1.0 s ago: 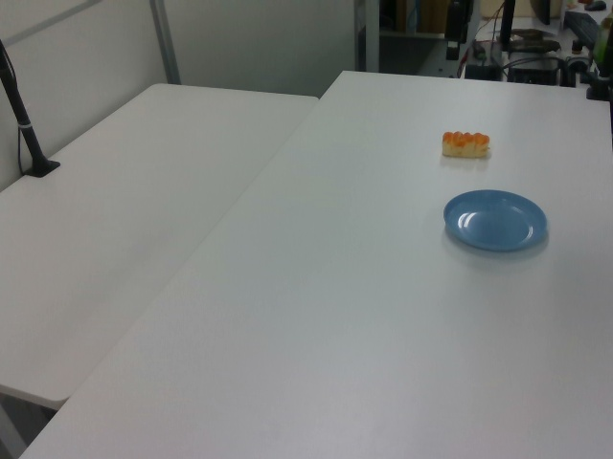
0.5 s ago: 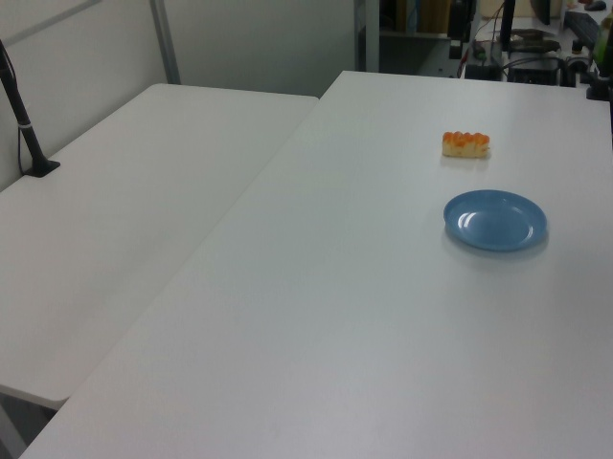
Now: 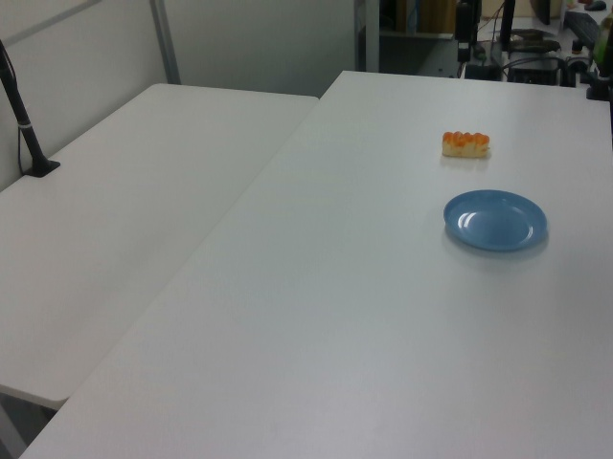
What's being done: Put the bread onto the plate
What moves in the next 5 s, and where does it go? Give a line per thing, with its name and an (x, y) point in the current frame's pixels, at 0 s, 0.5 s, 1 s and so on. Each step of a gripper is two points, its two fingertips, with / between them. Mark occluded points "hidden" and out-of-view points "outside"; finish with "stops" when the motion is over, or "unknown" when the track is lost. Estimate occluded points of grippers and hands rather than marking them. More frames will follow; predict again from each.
bread roll: (466, 145) (466, 145) (466, 145) (466, 145) (466, 145) (466, 145) (465, 145) (461, 145) (468, 124) (464, 157) (487, 194)
gripper: (471, 46)/(464, 62) (477, 33)/(474, 51) (492, 22)/(493, 41) (490, 38)/(485, 55) (476, 84)/(473, 101) (471, 114)/(467, 132) (474, 133)/(471, 151) (469, 143)/(467, 147) (476, 125)/(475, 127) (471, 158)/(470, 160) (498, 194)/(498, 197)

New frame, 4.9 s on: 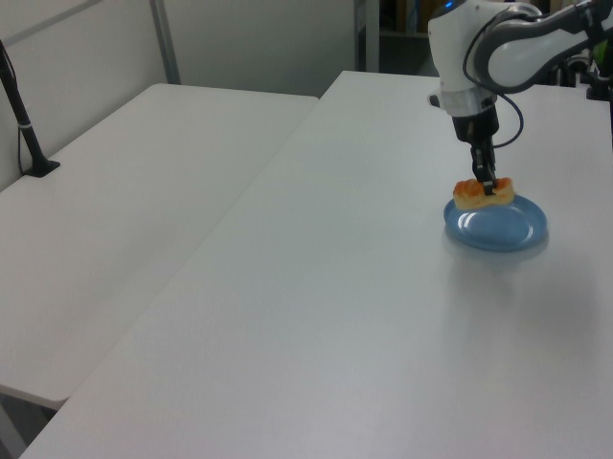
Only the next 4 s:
bread roll: (484, 193) (499, 196) (506, 203) (511, 209) (505, 214) (497, 218) stops
gripper: (493, 192)/(493, 195) (508, 194)/(508, 197) (510, 189)/(510, 206) (510, 179)/(508, 205) (501, 173)/(497, 199) (500, 161)/(494, 186) (478, 126)/(468, 148) (477, 36)/(459, 48) (480, 9)/(467, 22)

